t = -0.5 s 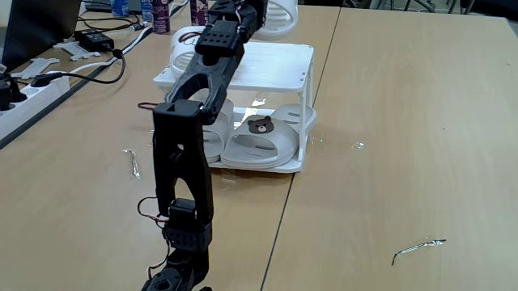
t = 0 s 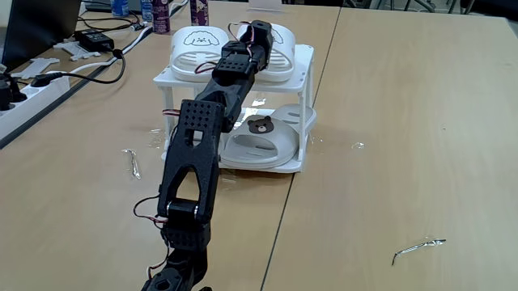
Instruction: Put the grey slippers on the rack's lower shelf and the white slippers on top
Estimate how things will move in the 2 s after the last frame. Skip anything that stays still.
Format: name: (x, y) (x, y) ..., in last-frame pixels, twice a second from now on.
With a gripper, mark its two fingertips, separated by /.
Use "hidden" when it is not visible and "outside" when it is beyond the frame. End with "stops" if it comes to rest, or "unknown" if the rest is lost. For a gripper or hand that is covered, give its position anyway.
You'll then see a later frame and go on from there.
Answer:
gripper: (270, 29)/(270, 30) (273, 38)/(268, 58) (260, 13)/(260, 16) (204, 10)/(205, 10) (150, 75)/(150, 73)

